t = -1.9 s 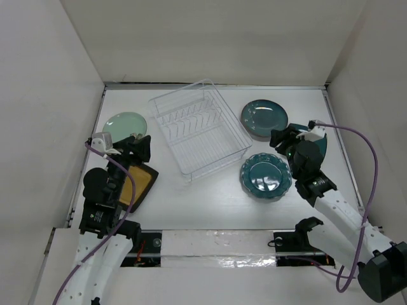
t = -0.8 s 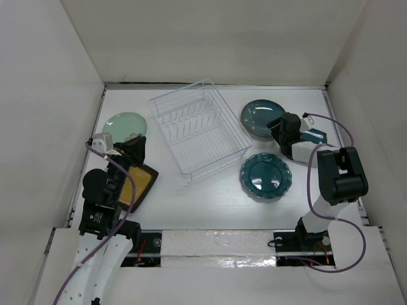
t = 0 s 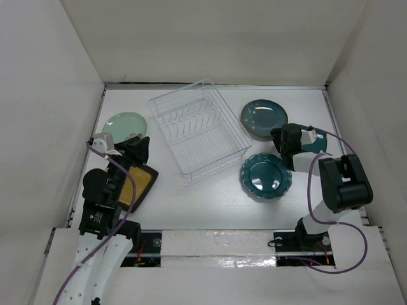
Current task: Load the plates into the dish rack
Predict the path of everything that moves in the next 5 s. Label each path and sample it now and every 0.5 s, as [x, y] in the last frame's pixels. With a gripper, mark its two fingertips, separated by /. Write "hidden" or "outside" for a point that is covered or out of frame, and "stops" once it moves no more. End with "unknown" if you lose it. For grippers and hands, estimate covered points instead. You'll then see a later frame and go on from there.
round dark teal plate: [265, 118] [265, 118] [267, 115] [264, 102] [230, 90] [215, 88] [216, 87] [214, 93] [211, 99] stops
robot's right gripper: [274, 130]/[278, 139] [268, 129]/[270, 136] [271, 129]/[271, 129] [278, 111]/[279, 112] [237, 82]/[238, 82] [232, 90]/[232, 90] [231, 86]/[232, 86] [229, 92]/[229, 92] [223, 99]/[226, 99] [237, 92]/[241, 92] [324, 145]/[324, 146]

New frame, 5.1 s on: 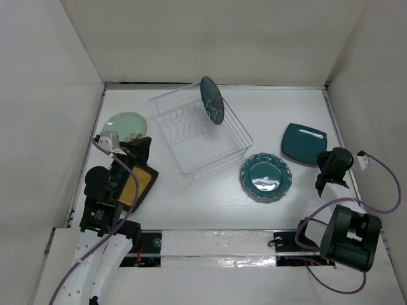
scalloped teal plate: [266, 175] [266, 175] [261, 175] [256, 177] [251, 177] [257, 173] [267, 157] [256, 128] [222, 100] [205, 87] [207, 95]
robot's right gripper: [321, 151]/[323, 155] [293, 159]/[298, 168] [278, 165]/[283, 173] [273, 177]/[276, 180] [267, 178]/[268, 179] [275, 173]/[275, 174] [285, 159]/[285, 159] [287, 129]/[287, 129] [234, 92]/[235, 92] [219, 71]/[219, 71] [212, 80]/[213, 80]

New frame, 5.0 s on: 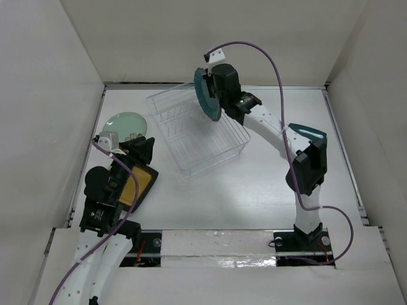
robot's right gripper: [212, 80]/[213, 80] [206, 78]/[206, 78] [207, 76]/[207, 76] [208, 91]/[208, 90] [203, 90]/[214, 88] [237, 85]/[237, 85] [328, 140]/[331, 144] [329, 130]/[333, 140] [312, 135]/[315, 144] [329, 137]/[333, 147] [320, 143]/[324, 152]

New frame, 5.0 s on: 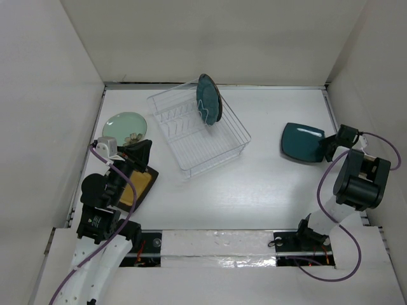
square teal plate: [303, 142] [294, 138] [289, 135] [288, 134] [287, 134] [286, 134] [285, 133] [287, 134] [289, 120] [268, 87] [218, 72]
robot's right gripper: [321, 144]/[325, 152] [300, 146]/[303, 153] [296, 143]/[300, 151] [297, 146]/[299, 152] [290, 150]/[292, 156] [293, 145]/[296, 153] [292, 146]/[292, 148] [293, 150]/[293, 150] [301, 137]/[301, 137] [281, 101]/[281, 101] [232, 79]/[232, 79]

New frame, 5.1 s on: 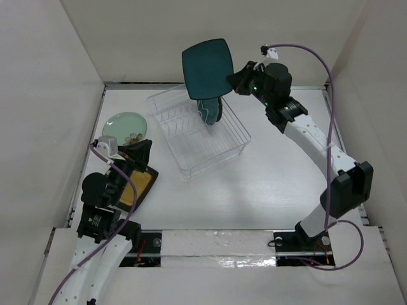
square teal plate: [207, 69] [206, 71] [198, 86] [203, 88] [200, 97] [200, 102] [203, 104] stops
robot's left gripper: [148, 139]/[151, 140] [148, 139]/[151, 140] [148, 139]/[151, 140] [148, 139]/[151, 140] [148, 139]/[151, 140] [148, 139]/[151, 140] [149, 139]/[151, 140] [144, 138]/[146, 139] [134, 138]/[144, 139] [132, 141]/[142, 143] [133, 141]/[142, 143]
robot's right gripper: [229, 76]/[229, 76] [220, 75]/[220, 75] [213, 86]/[213, 86] [215, 87]/[215, 87] [210, 96]/[210, 96] [208, 99]/[209, 98] [207, 94]/[210, 93] [163, 163]/[163, 163] [146, 198]/[158, 197] [138, 193]/[147, 196] [141, 186]/[143, 187]

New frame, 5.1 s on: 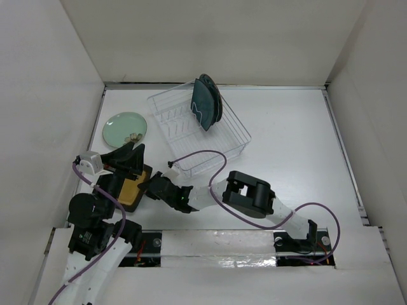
square yellow plate with dark rim: [127, 184] [132, 188] [146, 159] [169, 114] [186, 91] [189, 87] [185, 95] [185, 101] [189, 104] [191, 106] [191, 106]
robot's left gripper: [133, 141]/[142, 143] [133, 141]/[142, 143] [121, 139]/[131, 141] [124, 140]/[134, 142] [135, 141]/[144, 143] [136, 141]/[145, 143] [137, 141]/[146, 142] [137, 141]/[146, 142] [138, 141]/[147, 143] [138, 141]/[148, 143] [138, 142]/[140, 142]
robot's right gripper: [141, 186]/[141, 186] [148, 187]/[148, 187] [153, 164]/[153, 164] [187, 116]/[187, 116] [200, 84]/[201, 84] [200, 90]/[201, 90] [196, 95]/[197, 95] [193, 104]/[193, 104] [199, 115]/[200, 115] [193, 125]/[204, 125] [159, 139]/[159, 139]

